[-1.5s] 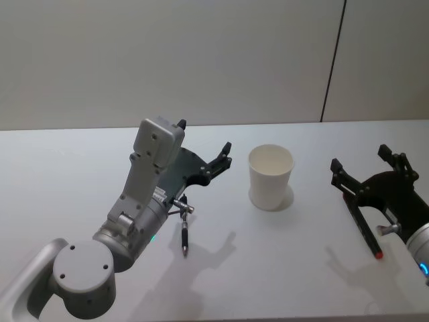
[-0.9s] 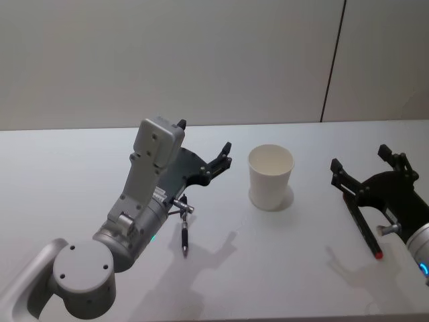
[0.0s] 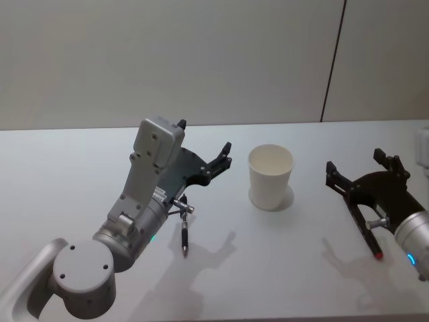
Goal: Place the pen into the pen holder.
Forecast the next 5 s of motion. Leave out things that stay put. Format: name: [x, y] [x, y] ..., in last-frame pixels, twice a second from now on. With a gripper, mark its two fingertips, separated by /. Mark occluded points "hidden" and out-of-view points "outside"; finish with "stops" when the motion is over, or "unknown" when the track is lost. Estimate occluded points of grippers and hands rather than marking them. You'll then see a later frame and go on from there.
black marker with red ends: [363, 225] [363, 225] [363, 225] [363, 225] [363, 225] [363, 225] [363, 225] [363, 225] [363, 224] [361, 211] [358, 189]
robot's right gripper: [329, 167]/[374, 153] [337, 175]/[381, 164] [348, 182]/[391, 172] [351, 189]/[393, 180] [346, 198]/[386, 191] [340, 204]/[379, 198] [337, 204]/[374, 198] [343, 205]/[365, 201] [351, 207]/[358, 206] [349, 196]/[356, 194] [347, 171]/[355, 170]

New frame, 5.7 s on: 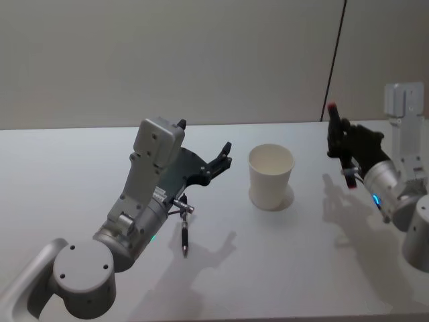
black marker with red ends: [342, 146] [310, 110] [283, 102] [267, 107] [266, 120] [265, 143] [267, 164] [269, 171] stops
robot's right gripper: [331, 123]/[339, 122] [302, 89]/[310, 87] [267, 76]/[275, 73] [256, 85]/[264, 83] [256, 99]/[264, 96] [255, 111]/[263, 108] [248, 122]/[265, 115] [241, 128]/[275, 115] [245, 113]/[283, 100] [272, 106]/[311, 94] [309, 113]/[349, 101]

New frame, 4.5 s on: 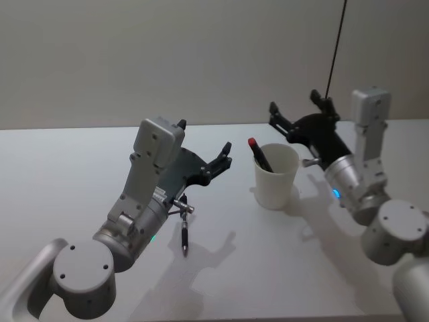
robot's left gripper: [182, 124]/[225, 146] [182, 124]/[225, 146] [182, 124]/[225, 146] [182, 124]/[225, 146] [182, 124]/[225, 146] [182, 133]/[224, 155] [170, 160]/[212, 177] [159, 191]/[199, 203] [154, 205]/[193, 215] [155, 209]/[193, 219] [156, 218]/[193, 227]
robot's right gripper: [272, 106]/[311, 94] [309, 113]/[349, 101] [340, 135]/[382, 122] [359, 155]/[402, 141] [367, 165]/[410, 150] [370, 168]/[413, 153] stops

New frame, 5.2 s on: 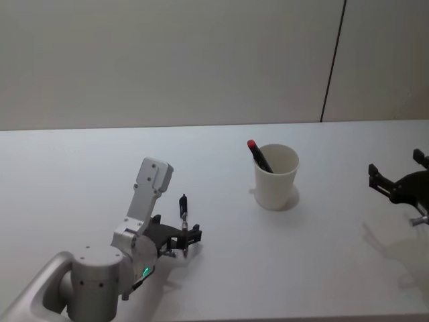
black and silver ballpoint pen: [184, 225] [184, 225] [184, 225] [184, 225] [185, 224] [176, 218] [165, 199] [169, 173] [192, 157] [224, 148] [259, 156]
robot's left gripper: [157, 220]/[194, 230] [161, 222]/[197, 232] [169, 226]/[196, 234] [176, 230]/[188, 234] [175, 233]/[183, 235] [167, 228]/[173, 229] [155, 210]/[161, 212] [156, 181]/[162, 184] [179, 158]/[184, 162] [210, 151]/[215, 156] [247, 158]/[251, 165]

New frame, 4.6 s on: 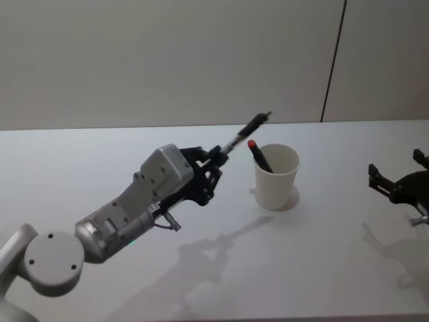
black and silver ballpoint pen: [231, 146] [266, 159] [301, 171] [308, 175] stops
robot's left gripper: [217, 150]/[222, 156] [253, 161]/[257, 168] [278, 174]/[281, 182] [288, 177]/[291, 185] [290, 177]/[294, 185] stops
robot's right gripper: [370, 169]/[413, 154] [370, 169]/[413, 154] [370, 169]/[413, 154] [370, 169]/[413, 154] [370, 169]/[413, 154] [372, 171]/[413, 156] [372, 185]/[407, 171] [367, 195]/[395, 184] [354, 194]/[377, 186] [342, 189]/[363, 183] [333, 177]/[355, 176]

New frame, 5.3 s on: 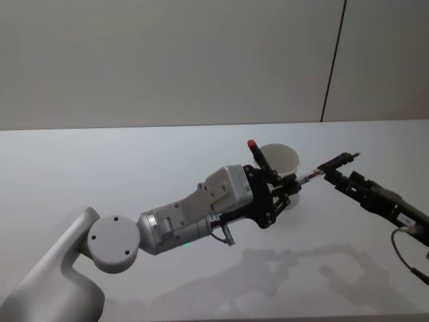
black and silver ballpoint pen: [312, 174] [312, 174] [312, 174] [312, 174] [312, 174] [310, 173] [315, 169] [319, 156] [322, 141] [315, 125] [299, 122]
robot's left gripper: [292, 178]/[295, 185] [291, 178]/[295, 185] [292, 178]/[295, 185] [292, 178]/[295, 185] [291, 178]/[295, 185] [292, 178]/[295, 185] [291, 174]/[298, 188] [287, 163]/[304, 199] [284, 158]/[305, 204] stops
robot's right gripper: [328, 174]/[350, 176] [321, 174]/[344, 181] [320, 168]/[341, 180] [322, 163]/[341, 179] [323, 161]/[336, 173] [331, 158]/[335, 162] [338, 152]/[340, 155] [343, 146]/[345, 148] [343, 128]/[347, 128] [329, 108]/[333, 107] [309, 107]/[313, 105]

